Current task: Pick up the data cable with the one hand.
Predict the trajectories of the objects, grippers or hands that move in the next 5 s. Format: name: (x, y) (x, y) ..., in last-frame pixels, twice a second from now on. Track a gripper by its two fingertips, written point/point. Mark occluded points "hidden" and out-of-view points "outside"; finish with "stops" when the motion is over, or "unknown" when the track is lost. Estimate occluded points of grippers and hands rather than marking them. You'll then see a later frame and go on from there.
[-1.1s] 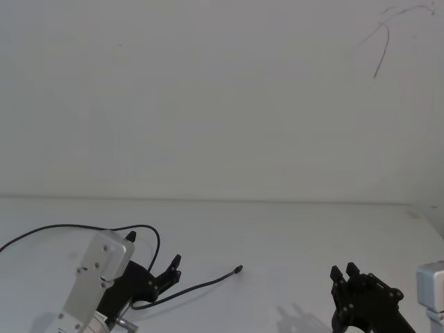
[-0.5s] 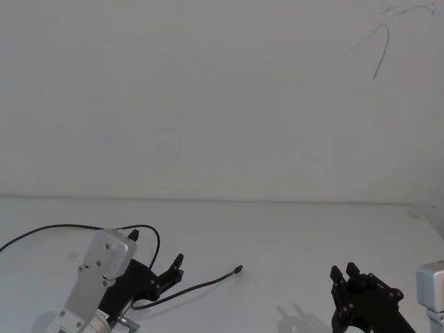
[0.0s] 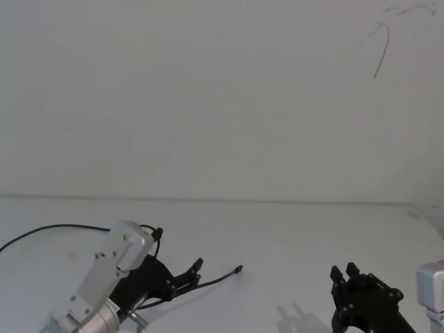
black data cable: (129, 254) (129, 254) (129, 254) (129, 255) (129, 256) (130, 256) (132, 256) (137, 265) (141, 278) (142, 285) (142, 288)
black electric screwdriver: (343, 312) (343, 312) (343, 312) (343, 312) (343, 312) (343, 312) (343, 312) (343, 312) (342, 311) (337, 292) (326, 283)
left gripper: (161, 229)/(201, 259) (188, 243)/(221, 281) (204, 268)/(229, 309) (203, 275)/(226, 315) (204, 281)/(220, 307) (205, 285)/(215, 301) (206, 289)/(210, 297) (199, 301)/(202, 307) (182, 319)/(184, 326) (171, 329)/(172, 332) (167, 331)/(168, 332)
right gripper: (334, 266)/(350, 263) (334, 266)/(350, 263) (334, 266)/(350, 263) (334, 266)/(350, 263) (334, 266)/(350, 263) (334, 266)/(350, 263) (334, 266)/(350, 263) (334, 266)/(350, 263) (334, 265)/(350, 262) (333, 248)/(348, 246) (327, 237)/(341, 237)

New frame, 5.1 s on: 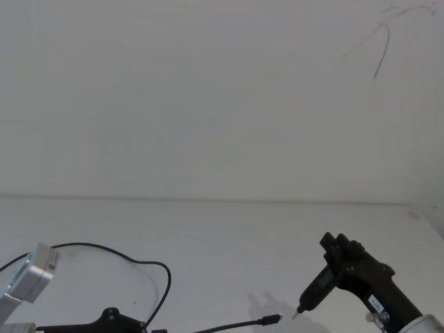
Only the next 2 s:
black electric screwdriver: (324, 282) (323, 277) (323, 272) (318, 275) (314, 277)
right gripper: (325, 235)/(340, 235) (326, 231)/(340, 232) (327, 226)/(339, 229) (319, 228)/(332, 229) (312, 230)/(325, 230)

